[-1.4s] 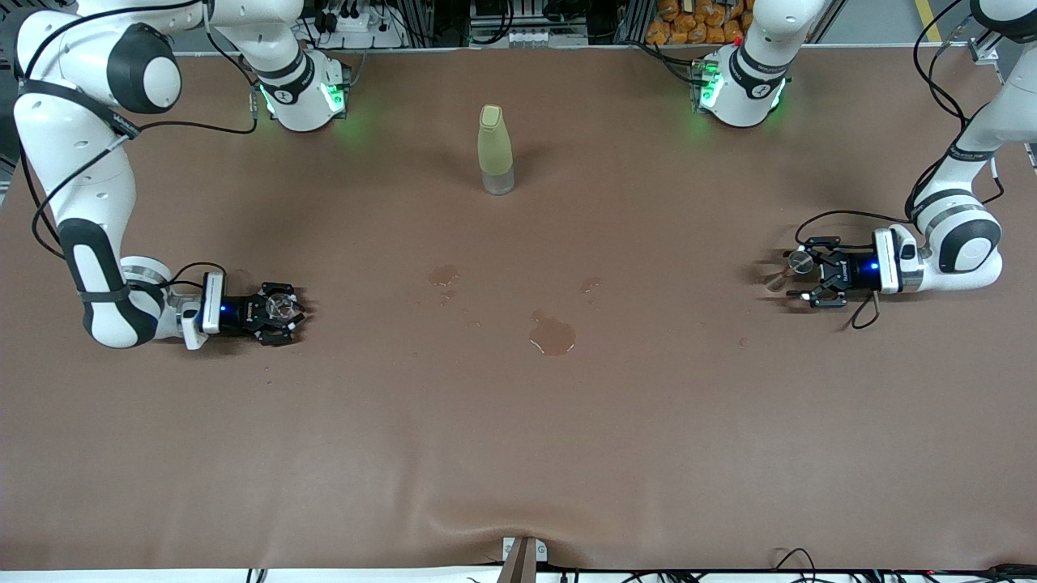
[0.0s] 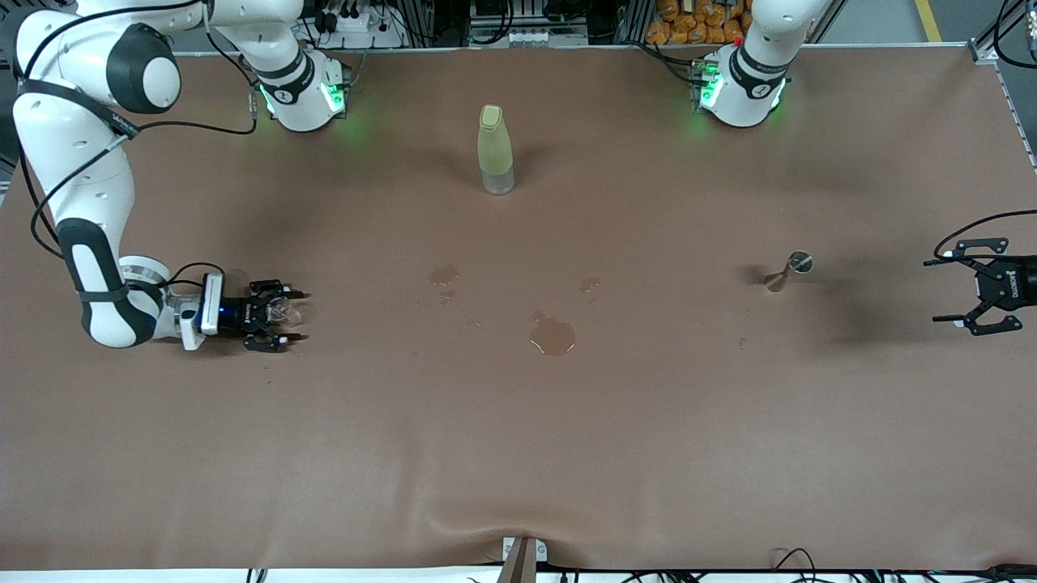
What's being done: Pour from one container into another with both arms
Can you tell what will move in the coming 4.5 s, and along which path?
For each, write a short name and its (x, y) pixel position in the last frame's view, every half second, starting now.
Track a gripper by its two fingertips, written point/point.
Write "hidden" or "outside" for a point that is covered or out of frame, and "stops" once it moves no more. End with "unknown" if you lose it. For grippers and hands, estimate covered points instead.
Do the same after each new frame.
robot's left gripper: (924, 267)/(933, 318) (916, 271)/(935, 316) (902, 280)/(938, 312) (879, 291)/(930, 309) (867, 295)/(924, 298) (864, 312)/(920, 305) (861, 318)/(919, 309) (865, 306)/(923, 296) (849, 288)/(908, 282) (845, 285)/(904, 281)
robot's right gripper: (295, 337)/(298, 297) (253, 340)/(257, 300) (182, 342)/(184, 296) (113, 320)/(129, 270) (77, 277)/(119, 241) (70, 247)/(129, 230) (66, 227)/(130, 219) (38, 208)/(105, 201) stops

